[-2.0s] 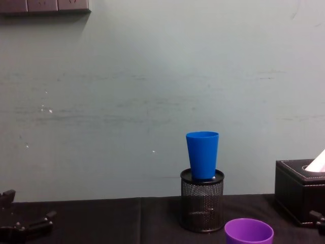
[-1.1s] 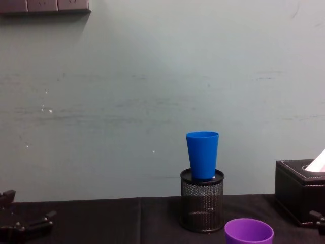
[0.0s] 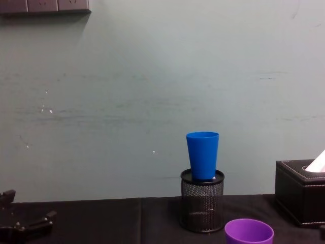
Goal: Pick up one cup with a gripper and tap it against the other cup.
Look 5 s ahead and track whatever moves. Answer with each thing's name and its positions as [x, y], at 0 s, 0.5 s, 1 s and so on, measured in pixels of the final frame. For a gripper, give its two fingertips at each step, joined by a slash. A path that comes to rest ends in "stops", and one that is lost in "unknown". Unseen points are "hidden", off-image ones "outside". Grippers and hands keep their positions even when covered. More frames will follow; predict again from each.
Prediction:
purple plastic cup: [249, 241] [249, 241] [249, 241] [248, 232] [246, 220] [244, 208] [242, 202] [241, 198] stops
right black gripper: [321, 231]/[324, 216] [282, 237]/[304, 226] [243, 243]/[283, 235] [231, 232]/[272, 224] [224, 217]/[263, 207] [218, 202]/[254, 190] [216, 197]/[252, 184] [215, 193]/[251, 181] stops

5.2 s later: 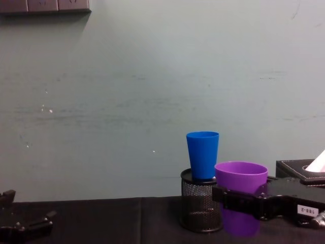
purple plastic cup: [241, 198] [241, 198] [241, 198] [241, 198] [241, 198] [241, 198] [241, 198] [241, 198] [238, 197] [230, 187] [219, 176]
right black gripper: [215, 193]/[251, 181] [215, 193]/[251, 181] [215, 193]/[251, 181] [215, 193]/[251, 181] [215, 193]/[251, 181] [215, 193]/[251, 181] [215, 193]/[251, 181] [215, 193]/[251, 181] [212, 192]/[248, 180] [205, 183]/[238, 172] [198, 172]/[227, 163]

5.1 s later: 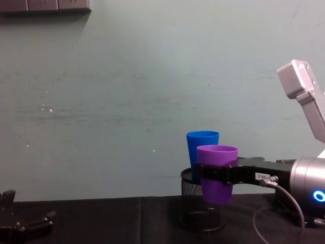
purple plastic cup: [217, 173] [217, 168] [215, 164] stops
right black gripper: [197, 169]/[225, 161] [197, 164]/[223, 156] [195, 160]/[221, 153] stops

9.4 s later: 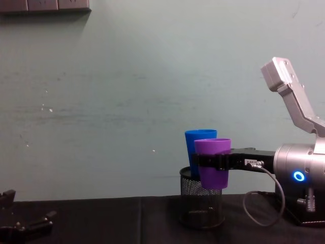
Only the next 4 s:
purple plastic cup: [213, 163] [213, 163] [213, 163] [222, 177] [233, 215] [236, 228] [238, 234] [239, 239] [239, 239]
right black gripper: [193, 159]/[219, 152] [194, 159]/[220, 152] [194, 159]/[220, 152] [200, 172]/[229, 164] [209, 215]/[243, 202] [216, 213]/[251, 199] [221, 199]/[259, 186] [237, 189]/[275, 175] [295, 191]/[324, 178]

